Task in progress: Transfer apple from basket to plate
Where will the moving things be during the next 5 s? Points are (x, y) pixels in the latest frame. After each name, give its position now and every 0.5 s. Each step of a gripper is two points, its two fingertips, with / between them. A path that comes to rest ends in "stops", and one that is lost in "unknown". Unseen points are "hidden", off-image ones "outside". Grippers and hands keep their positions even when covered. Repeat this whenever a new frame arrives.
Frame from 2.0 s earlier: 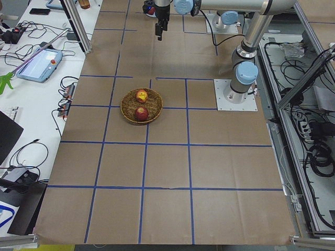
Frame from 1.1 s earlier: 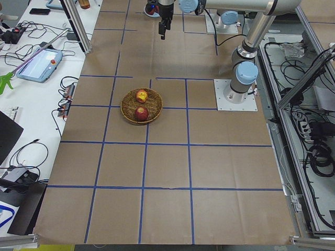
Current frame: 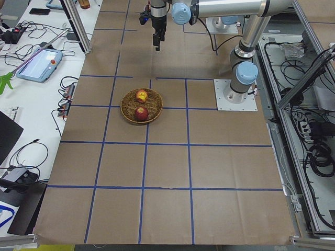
yellow-red apple: (141, 96) (141, 96) (141, 96) (141, 96) (141, 96) (138, 89) (136, 83) (135, 74) (142, 56) (146, 52) (148, 50)
right gripper: (158, 51)/(158, 46) (150, 66)/(152, 61) (143, 81)/(145, 77) (139, 93)/(142, 88) (137, 100)/(143, 95) (135, 94)/(140, 88) (132, 87)/(137, 82) (132, 78)/(136, 72) (140, 60)/(144, 55) (144, 55)/(147, 51) (146, 53)/(150, 48)

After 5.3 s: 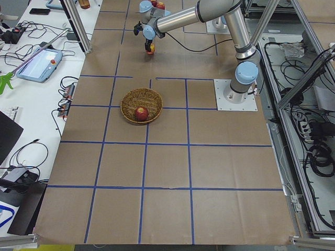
yellow-red apple: (150, 49) (150, 49) (150, 49) (150, 49) (150, 49) (150, 49) (150, 49) (150, 49) (148, 43) (146, 38) hidden
right gripper: (148, 51)/(152, 47) (148, 49)/(151, 45) (148, 47)/(151, 42) (150, 45)/(152, 41) (153, 43)/(154, 39) (155, 42)/(155, 38) stops
left gripper: outside outside outside outside outside (150, 31)/(149, 27) (151, 41)/(150, 36) (152, 50)/(151, 44) (149, 48)/(149, 41) (149, 35)/(149, 30) (155, 17)/(155, 13)

